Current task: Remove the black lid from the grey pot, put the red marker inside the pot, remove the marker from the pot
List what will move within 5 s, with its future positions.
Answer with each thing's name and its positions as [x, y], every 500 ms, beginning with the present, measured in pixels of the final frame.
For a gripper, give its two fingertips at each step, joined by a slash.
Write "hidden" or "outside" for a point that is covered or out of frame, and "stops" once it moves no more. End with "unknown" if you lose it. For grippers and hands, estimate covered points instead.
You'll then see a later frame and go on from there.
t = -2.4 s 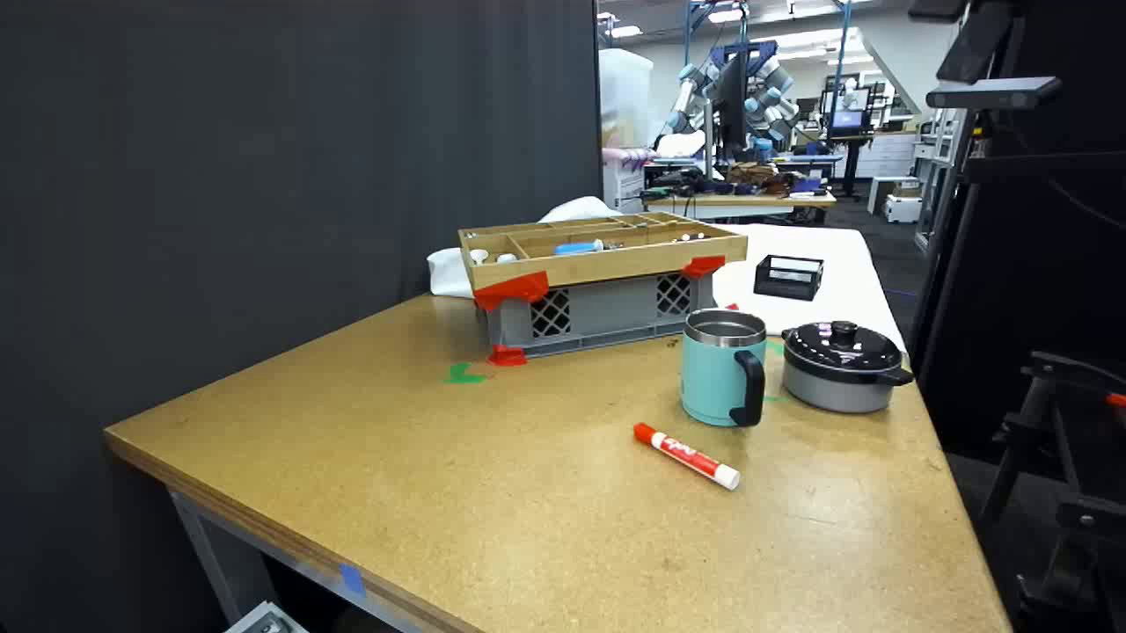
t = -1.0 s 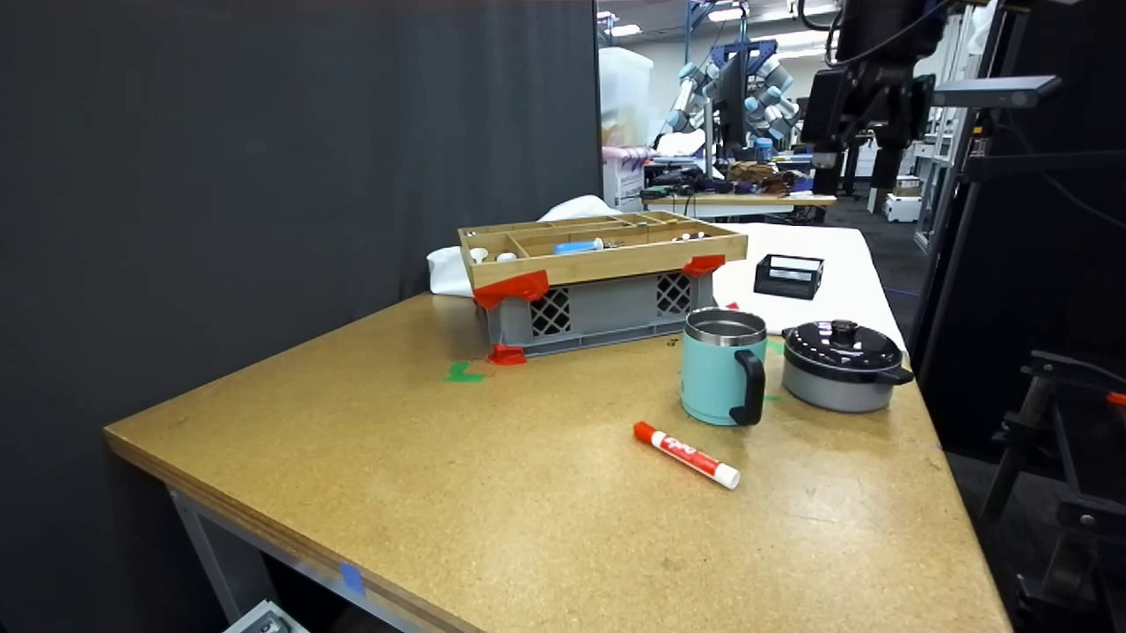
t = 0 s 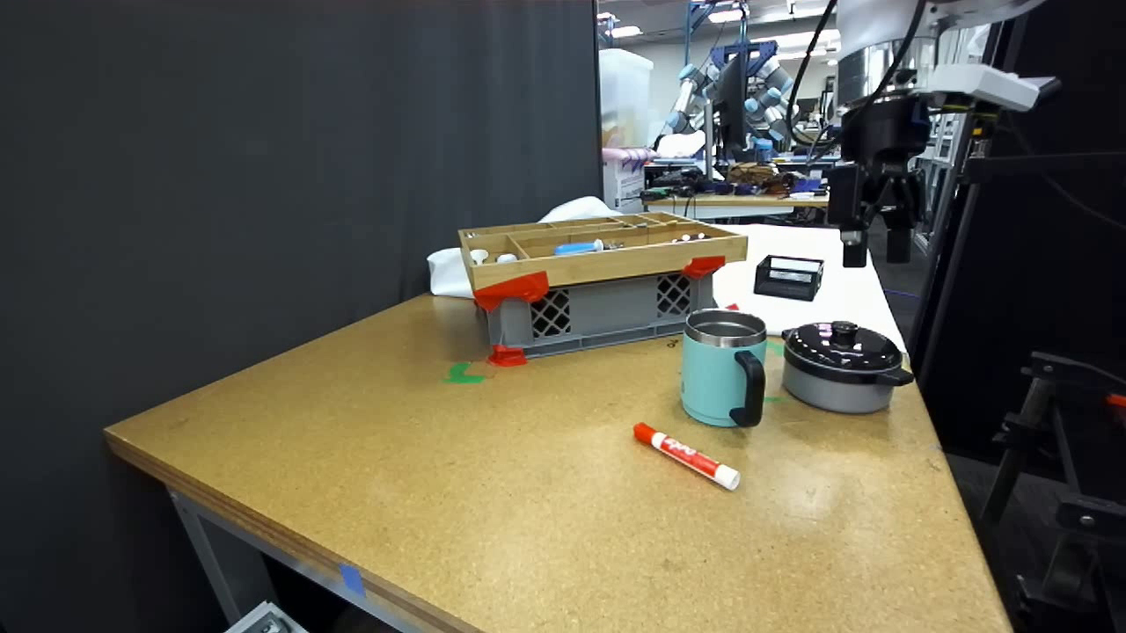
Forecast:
gripper: [895, 262]/[857, 268] [896, 265]/[859, 271] [894, 299]/[852, 306] [874, 315]/[828, 323] [852, 324]/[803, 335] [835, 320]/[808, 325] [827, 324]/[826, 325] [860, 324]/[833, 329] [883, 307]/[828, 318] [894, 320]/[841, 335] [888, 333]/[851, 343]

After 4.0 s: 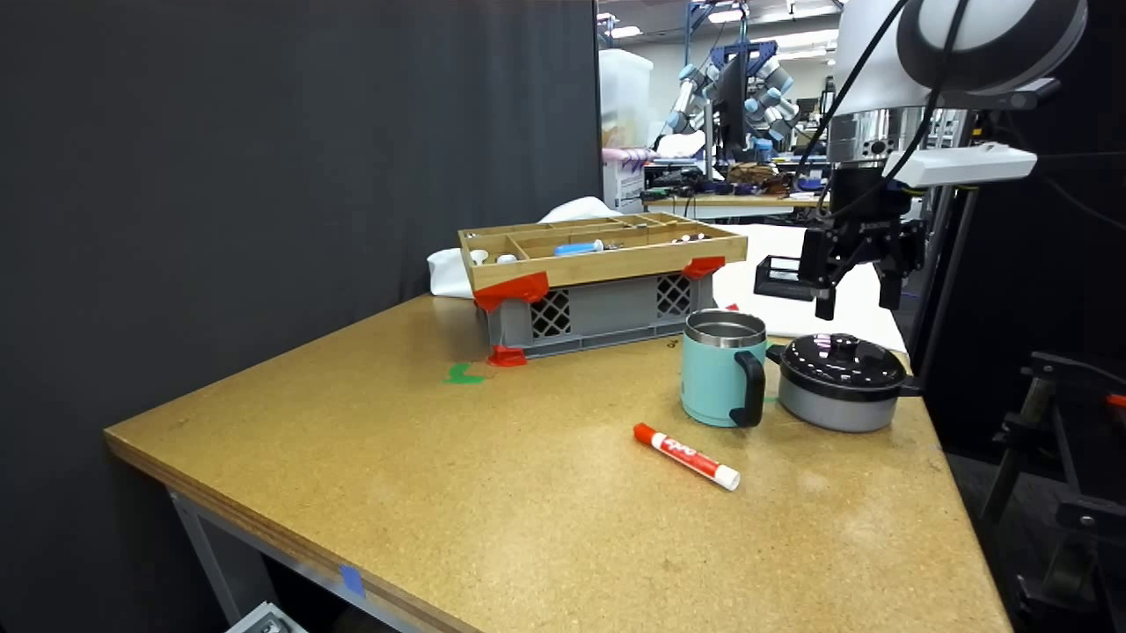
black lid: [843, 359] [843, 359] [843, 359] [839, 358] [828, 356] [825, 353] [824, 344] [817, 313] [801, 276] [817, 334] [878, 462]
grey pot: [843, 389] [843, 389] [843, 389] [839, 388] [827, 384] stops
gripper: [883, 307]/[828, 318] [894, 320]/[841, 335] [888, 333]/[851, 343] [884, 332]/[832, 348] [854, 342]/[819, 351] [837, 341]/[819, 346] [836, 337]/[817, 341] [831, 304]/[812, 308] [816, 260]/[797, 265] [820, 305]/[806, 318] [884, 431]/[879, 454]

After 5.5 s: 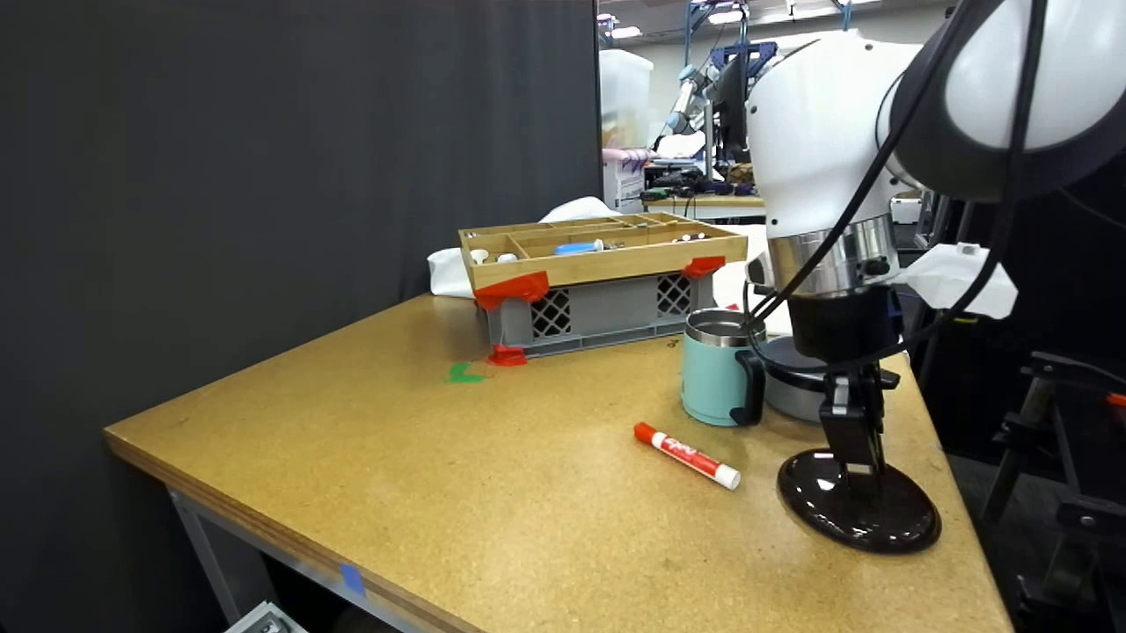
gripper: [868, 473]/[866, 493] [875, 461]/[874, 502] [881, 442]/[883, 492] [882, 355]/[879, 390] [893, 268]/[879, 287] [912, 262]/[894, 279] [908, 260]/[890, 276] [886, 265]/[864, 281] [775, 302]/[737, 330] [725, 330]/[668, 354] [714, 374]/[656, 403]

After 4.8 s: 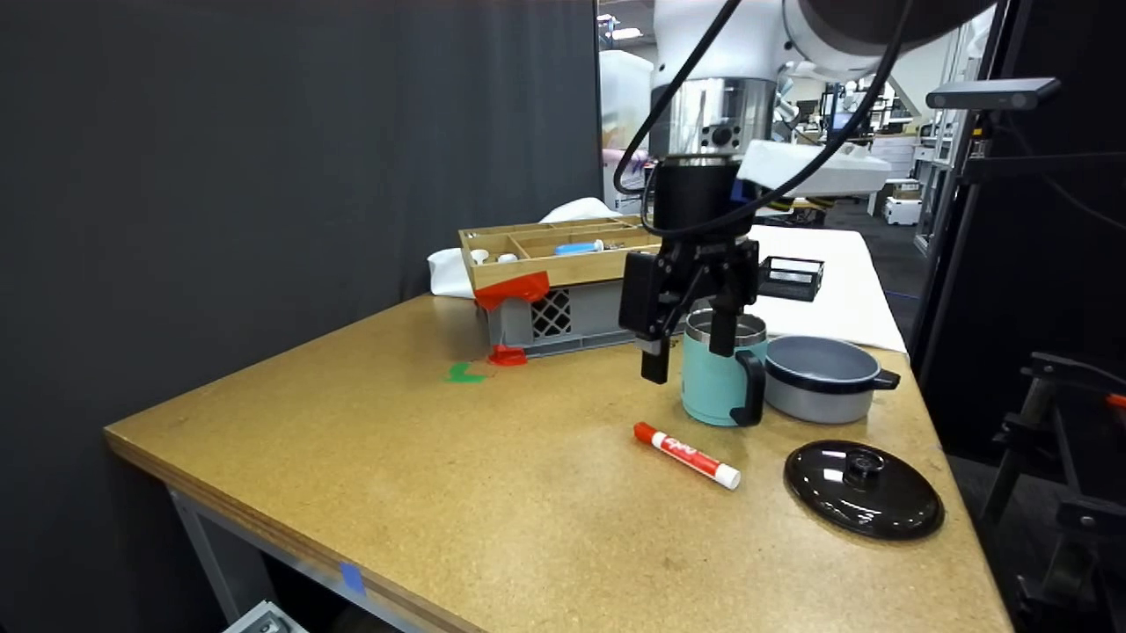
red marker: [686, 455] [686, 455] [686, 455] [685, 456] [679, 449] [664, 411] [684, 354] [803, 245] [890, 217] [900, 290] [861, 335]
gripper: [716, 355]/[657, 381] [714, 396]/[660, 428] [713, 425]/[661, 459] [706, 456]/[664, 489] [687, 465]/[671, 478] [667, 472]/[656, 481] [676, 351]/[663, 356] [811, 250]/[798, 253] [900, 218]/[885, 219] [910, 302]/[895, 302] [878, 343]/[862, 343]

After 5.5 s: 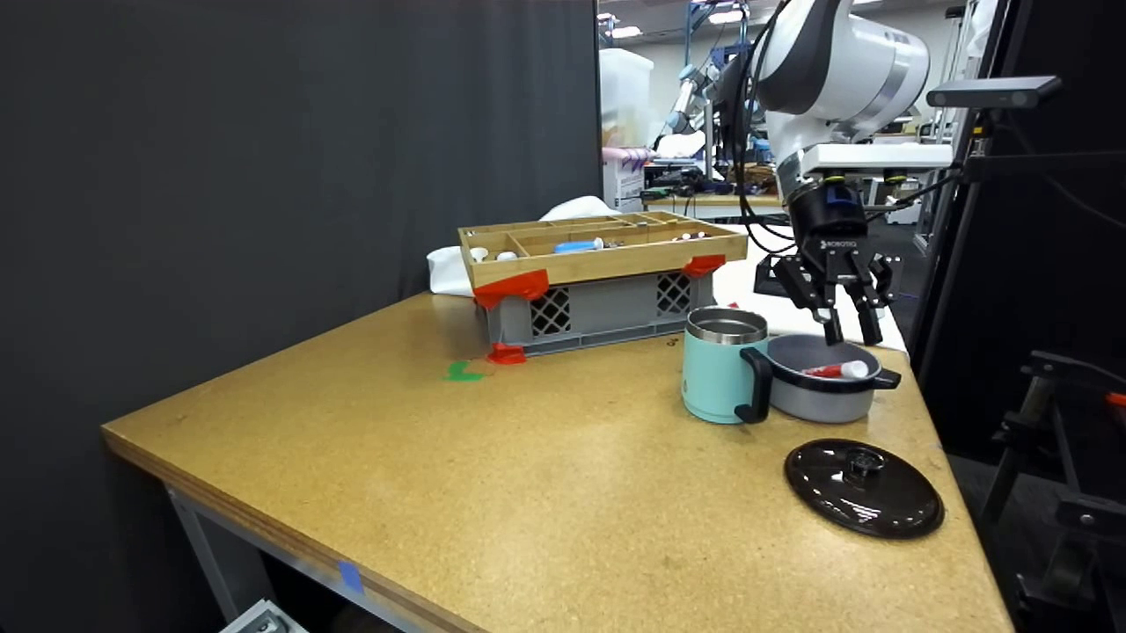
gripper: [874, 346]/[842, 347] [862, 294]/[790, 293] [867, 203]/[783, 214] [840, 202]/[760, 212] [843, 220]/[764, 229] [859, 250]/[785, 249] [861, 286]/[794, 284] [849, 292]/[784, 288] [857, 300]/[794, 302] [842, 325]/[792, 330] [843, 360]/[809, 365]

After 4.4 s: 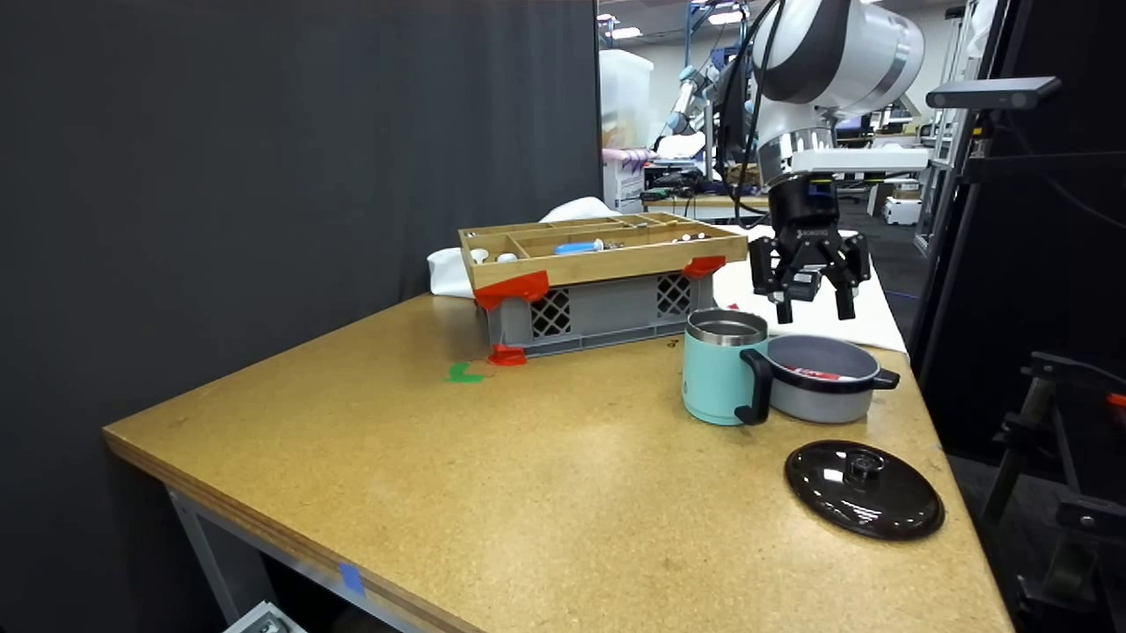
red marker: [816, 376] [820, 373] [827, 373] [834, 375] [828, 343] [819, 295] [837, 284] [861, 296] [814, 418] [754, 484] [714, 499]
gripper: [846, 319]/[790, 324] [841, 352]/[806, 357] [848, 377]/[815, 383] [836, 384]/[824, 386] [825, 363]/[812, 365] [818, 306]/[805, 307] [829, 287]/[816, 289] [843, 299]/[832, 303] [826, 443]/[819, 453] [732, 488]/[724, 497] [705, 481]/[684, 501]

